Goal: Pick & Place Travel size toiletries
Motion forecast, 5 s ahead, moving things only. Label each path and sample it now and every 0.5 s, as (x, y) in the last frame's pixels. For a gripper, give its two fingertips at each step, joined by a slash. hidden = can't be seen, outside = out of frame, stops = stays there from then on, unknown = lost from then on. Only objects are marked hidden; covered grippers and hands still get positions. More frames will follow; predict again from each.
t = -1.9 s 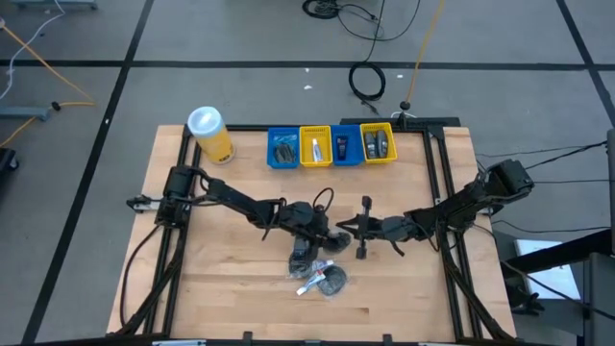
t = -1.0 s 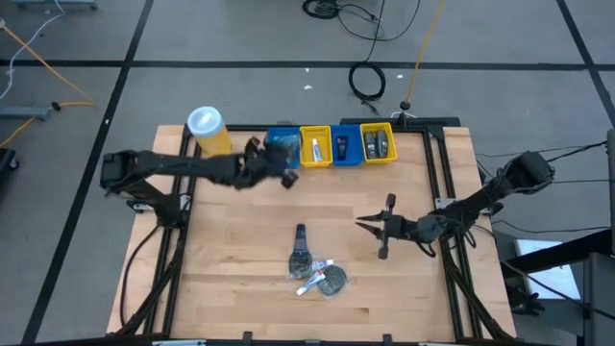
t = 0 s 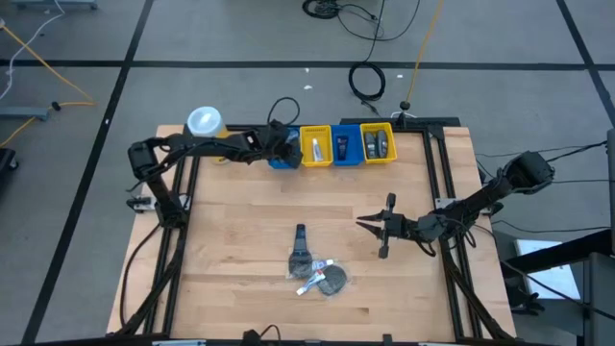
wrapped grey round scrubber: (300, 264) (300, 264) (300, 264) (300, 264) (300, 264) (301, 263) (301, 262) (299, 260) (290, 259) (285, 260) (285, 260)
dark navy toiletry tube: (301, 239) (301, 239) (301, 239) (301, 239) (301, 239) (301, 239) hidden hidden hidden (317, 233) (324, 230)
robot's left gripper: (290, 148)/(292, 149) (286, 148)/(293, 152) (276, 138)/(290, 149) (290, 156)/(300, 172) (303, 206)/(305, 224) (307, 234)/(301, 246) (313, 223)/(307, 240) (303, 218)/(310, 238) (304, 225)/(306, 237) (320, 229)/(320, 234) (330, 225)/(330, 232)
robot's right gripper: (358, 221)/(358, 218) (358, 221)/(358, 218) (358, 221)/(358, 218) (358, 221)/(358, 218) (357, 219)/(358, 217) (356, 214)/(357, 211) (356, 214)/(357, 212) (356, 214)/(357, 212) (356, 215)/(357, 212) (350, 224)/(351, 219) (334, 235)/(336, 218)

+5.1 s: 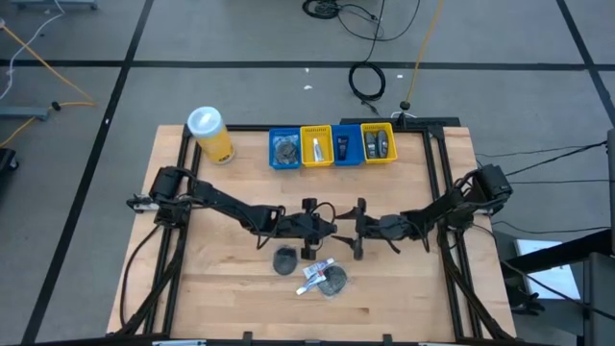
dark navy toiletry tube: (326, 230) (327, 230) (337, 216) (352, 184) (357, 153) (348, 145) stops
robot's left gripper: (330, 225)/(330, 233) (332, 225)/(332, 233) (328, 223)/(326, 239) (297, 193)/(304, 216) (299, 199)/(306, 217) (299, 200)/(306, 217) (299, 201)/(306, 217) (300, 202)/(306, 218) (298, 205)/(303, 221) (304, 219)/(305, 236) (303, 217)/(304, 234)
robot's right gripper: (332, 235)/(334, 218) (331, 232)/(332, 223) (336, 228)/(337, 221) (363, 187)/(368, 181) (358, 152)/(364, 147) (355, 145)/(361, 140) (352, 145)/(359, 141) (341, 148)/(351, 139) (328, 205)/(332, 191) (337, 245)/(336, 231) (325, 268)/(321, 255)

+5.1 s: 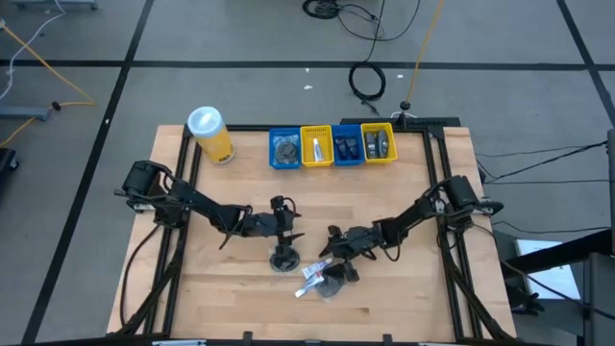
wrapped grey round scrubber: (330, 283) (331, 280) hidden hidden hidden (332, 244) stops
white toothpaste tube: (317, 267) (317, 265) (327, 208) (327, 203) (324, 210) (323, 214) (321, 200) (317, 161) (314, 145) (313, 151) (312, 151)
robot's right gripper: (323, 270)/(319, 257) (323, 264)/(321, 260) (333, 213)/(334, 209) (331, 214)/(332, 210) (327, 221)/(328, 216) (326, 218)/(328, 206) (321, 214)/(322, 212) (317, 157)/(319, 155) (314, 147)/(317, 145) (310, 144)/(317, 141) (308, 159)/(314, 150)

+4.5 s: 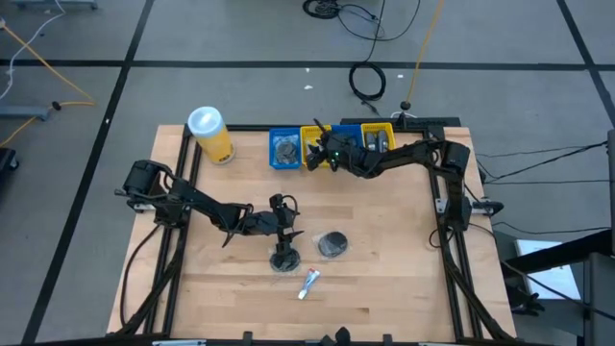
wrapped grey round scrubber: (284, 259) (284, 259) (284, 259) (284, 259) (284, 259) (286, 259) (287, 259) (292, 194) (284, 149) stops
robot's left gripper: (301, 215)/(303, 231) (300, 215)/(302, 231) (289, 212)/(294, 230) (284, 221)/(288, 240) (282, 238)/(282, 255) (287, 244)/(287, 259) (288, 252)/(288, 253) (294, 197)/(294, 197) (276, 135)/(276, 135) (281, 140)/(282, 140) (287, 142)/(287, 142)
robot's right gripper: (310, 144)/(317, 141) (308, 159)/(314, 150) (341, 221)/(343, 209) (347, 229)/(350, 217) stops

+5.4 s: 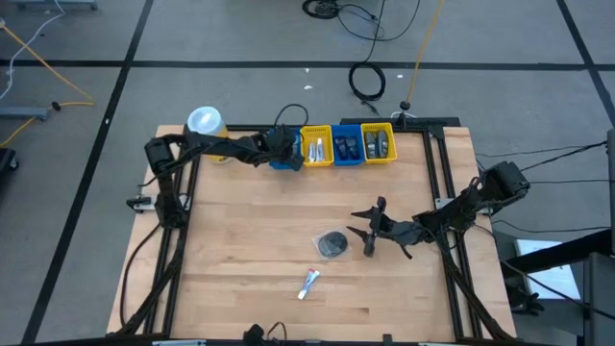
white and blue toothpaste tube: (308, 284) (308, 284) (308, 284) (308, 284) (308, 284) (308, 284) (305, 272) (311, 220) (324, 150) stops
robot's left gripper: (290, 150)/(291, 150) (294, 148)/(294, 149) (304, 210)/(304, 211) (310, 228)/(310, 229) (297, 215)/(297, 216) (286, 208)/(286, 208) (285, 206)/(285, 206) (265, 191)/(266, 192) (269, 191)/(270, 192) stops
robot's right gripper: (347, 226)/(351, 215) (347, 226)/(351, 215) (347, 226)/(351, 215) (345, 245)/(345, 233) (325, 278)/(319, 265) (314, 284)/(304, 268) (309, 278)/(305, 273) (312, 215)/(312, 212) (335, 145)/(336, 144) (334, 145)/(334, 144) (331, 148)/(332, 147)

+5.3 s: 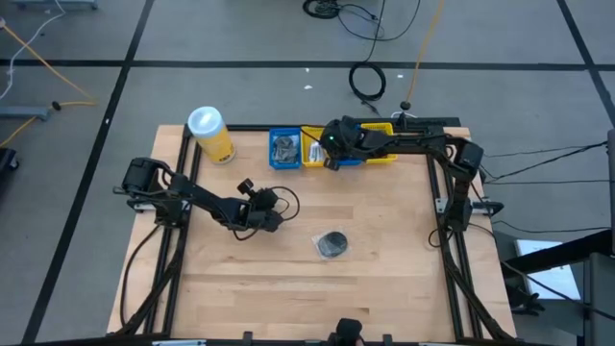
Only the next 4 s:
robot's left gripper: (272, 192)/(273, 193) (272, 192)/(273, 193) (273, 192)/(274, 193) (273, 192)/(274, 193) (273, 192)/(274, 193) (273, 192)/(274, 193) (273, 194)/(274, 195) (283, 200)/(284, 201) (308, 220)/(308, 221)
robot's right gripper: (330, 142)/(331, 140) (323, 146)/(328, 136) (324, 149)/(328, 141) (330, 139)/(331, 138) (329, 142)/(329, 142) (326, 126)/(326, 126) (316, 169)/(316, 169) (336, 235)/(335, 234) (352, 257)/(349, 244)

